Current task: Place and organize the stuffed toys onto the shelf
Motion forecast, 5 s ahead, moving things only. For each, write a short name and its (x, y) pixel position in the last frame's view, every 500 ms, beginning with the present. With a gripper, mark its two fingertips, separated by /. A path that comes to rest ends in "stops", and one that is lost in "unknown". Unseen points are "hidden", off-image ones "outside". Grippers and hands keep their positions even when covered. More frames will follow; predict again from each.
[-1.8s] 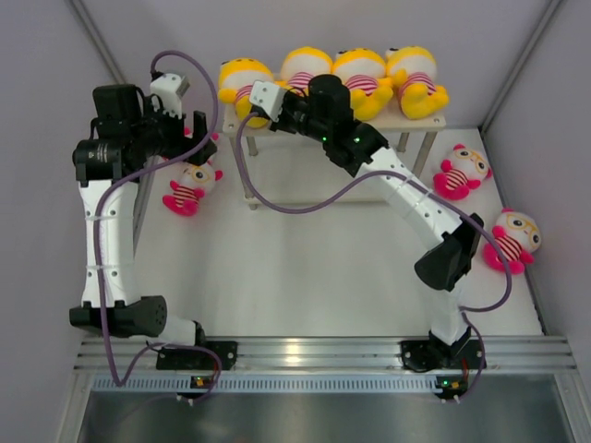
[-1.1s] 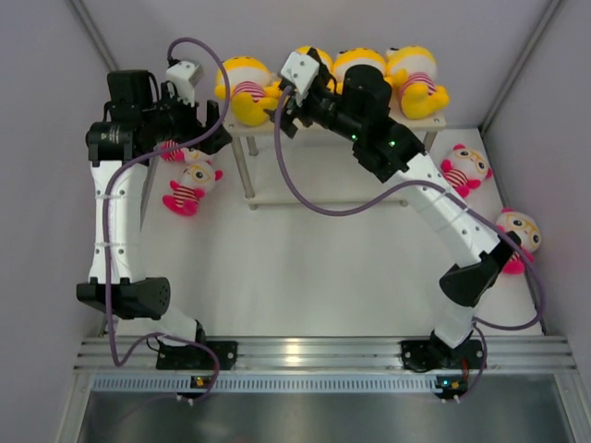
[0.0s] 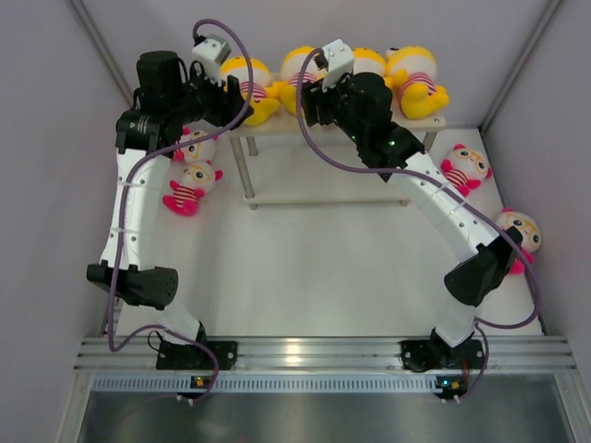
robot's left gripper: (236, 101)/(253, 109) (246, 110)/(246, 110) (245, 113)/(245, 113) (236, 114)/(236, 114) (234, 108)/(239, 113) (205, 103)/(232, 125) (172, 138)/(208, 152) (157, 181)/(194, 192) (156, 189)/(192, 198) stops
robot's right gripper: (301, 98)/(323, 86) (316, 94)/(320, 92) (322, 92)/(327, 88) (318, 94)/(328, 87) (312, 104)/(335, 87) (374, 104)/(419, 84) (482, 154)/(516, 171) (461, 189)/(482, 207) (457, 188)/(472, 200) (456, 184)/(469, 196) (467, 194)/(468, 195)

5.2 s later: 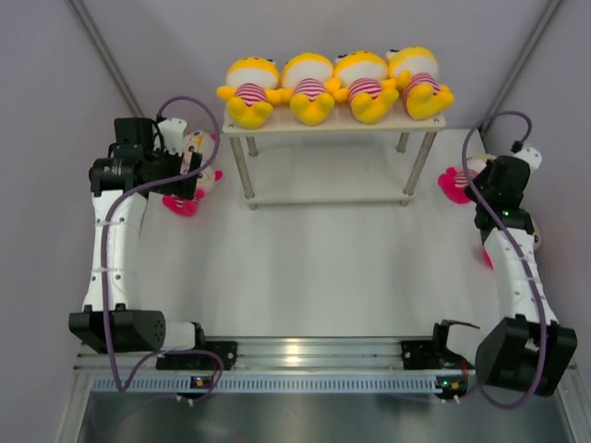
pink and white plush toy: (469, 178) (413, 199) (386, 181) (375, 166) (379, 168) (381, 166) (382, 172) (383, 172) stops
robot's left gripper: (159, 181)/(194, 190) (161, 179)/(196, 188) (162, 184)/(197, 193) (162, 186)/(197, 195) (163, 188)/(198, 197) (164, 189)/(198, 199) (165, 189)/(199, 199) (165, 190)/(199, 200) stops
robot's right gripper: (474, 182)/(475, 183) (437, 207)/(438, 207) (397, 190)/(398, 190) (392, 175)/(393, 175) (390, 182)/(391, 182) (387, 183)/(392, 185) (394, 187)/(399, 189) (393, 185)/(409, 191) (392, 193)/(406, 198) (382, 199)/(392, 202) (391, 199)/(410, 208)

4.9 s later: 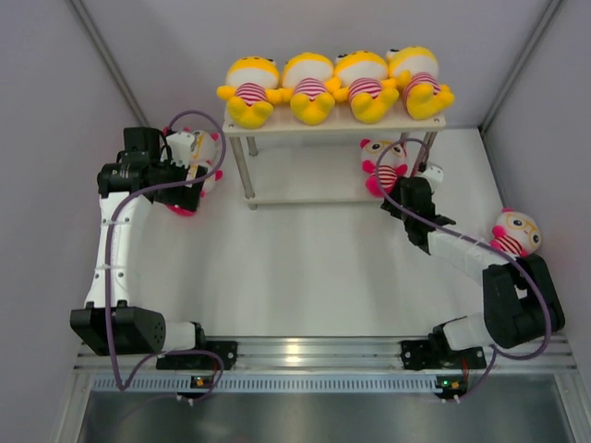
pink and white plush toy: (513, 241) (513, 241) (513, 241) (511, 239) (511, 238) (472, 228) (414, 225) (367, 212) (352, 178) (346, 168) (326, 168)
robot's right gripper: (387, 197)/(403, 204) (470, 220)/(493, 247) (519, 247)/(533, 281) (515, 251)/(526, 285) (512, 256)/(515, 265) (478, 241)/(479, 242) (433, 241)/(434, 242) (395, 223)/(396, 223) (368, 192)/(369, 192) (359, 179)/(360, 180) (342, 181)/(343, 181)

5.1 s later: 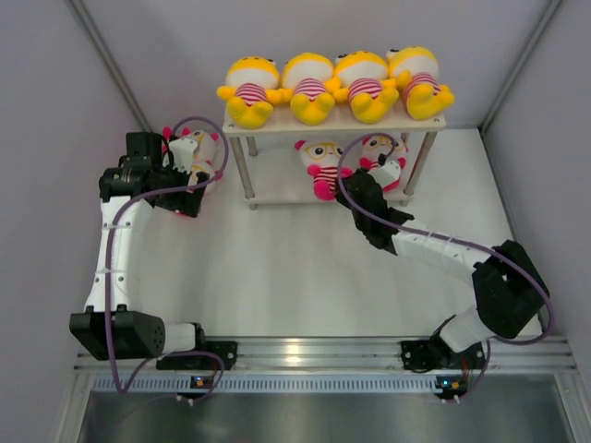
pink and white plush toy: (323, 168) (330, 171) (343, 170) stops
pink and white plush toy: (192, 187) (192, 187) (192, 187) (192, 187) (192, 187) (193, 186) (191, 188) (185, 196) (185, 213) (193, 228) (222, 243)
robot's left gripper: (166, 198)/(199, 209) (165, 199)/(199, 210) (165, 201)/(199, 212) (167, 209)/(199, 219) (168, 194)/(198, 201) (170, 184)/(198, 190) (186, 183)/(200, 185) (189, 200)/(190, 200) (185, 217)/(187, 217) (190, 223)/(191, 222) (176, 226)/(200, 223)
robot's right gripper: (339, 180)/(340, 181) (342, 182)/(343, 183) (355, 182)/(356, 183) (347, 177)/(363, 187) (347, 174)/(367, 185) (345, 181)/(367, 188) (348, 183)/(369, 188) (316, 193)/(340, 184) (209, 250)/(219, 219) (188, 255)/(198, 235) (225, 258)/(226, 257)

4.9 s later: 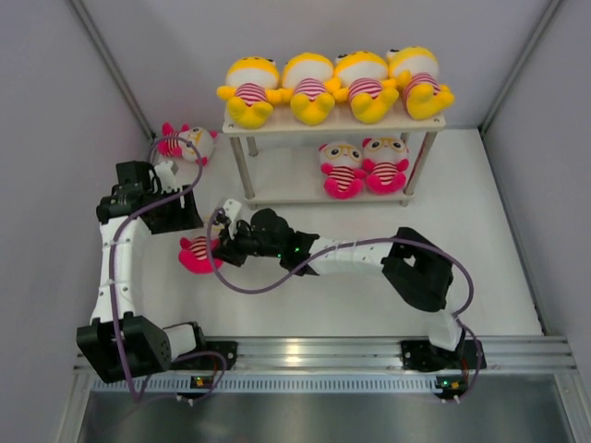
pink and white plush toy: (205, 241) (268, 228) (279, 181) (292, 177) (300, 172) stops
pink and white plush toy: (189, 145) (189, 145) (189, 145) (189, 145) (189, 145) (189, 145) (189, 145) (189, 145) (187, 145) (185, 150) (197, 208)
robot's left gripper: (179, 228)/(202, 224) (175, 224)/(200, 221) (174, 224)/(200, 221) (175, 223)/(200, 220) (175, 223)/(200, 221) (171, 220)/(194, 220) (178, 188)/(199, 190) (179, 159)/(202, 165) (186, 144)/(211, 147) (193, 155)/(194, 155) (200, 216)/(201, 216)
robot's right gripper: (210, 252)/(211, 251) (285, 243)/(285, 242) (281, 192)/(281, 191) (294, 187)/(297, 182) (308, 189)/(315, 179) (312, 182)/(326, 167) (319, 178)/(335, 161) (321, 176)/(338, 158) (323, 185)/(341, 167) (323, 191)/(341, 172) (327, 203)/(346, 182)

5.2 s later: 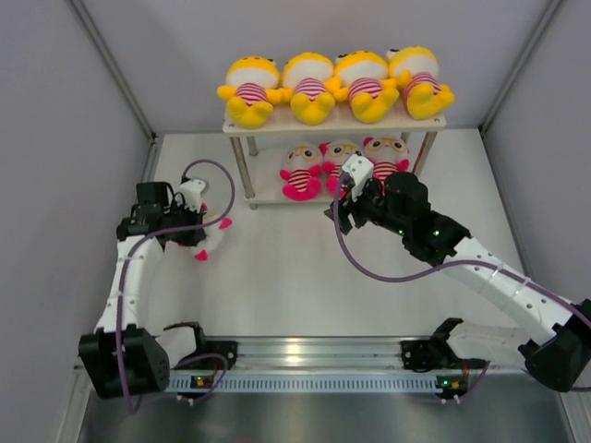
pink and white plush toy: (201, 228) (220, 236) (261, 250) (276, 264) (279, 263) (309, 247) (313, 250) (316, 281) (312, 286) (292, 287) (287, 287)
robot's left gripper: (202, 235)/(204, 236) (213, 248)/(214, 250) (260, 264)/(259, 267) (265, 269)/(264, 271) (258, 263)/(258, 268) (254, 226)/(264, 259) (285, 239)/(298, 266) (302, 263)/(310, 287) (303, 281)/(303, 282) (280, 277)/(280, 278) (279, 276)/(279, 276)
robot's right gripper: (325, 211)/(342, 189) (302, 237)/(317, 206) (283, 208)/(302, 177) (282, 242)/(297, 220) (289, 243)/(290, 242) (320, 221)/(321, 221) (331, 228)/(331, 228) (348, 269)/(349, 270) (350, 257)/(373, 255) (327, 272)/(335, 254) (309, 289)/(313, 271)

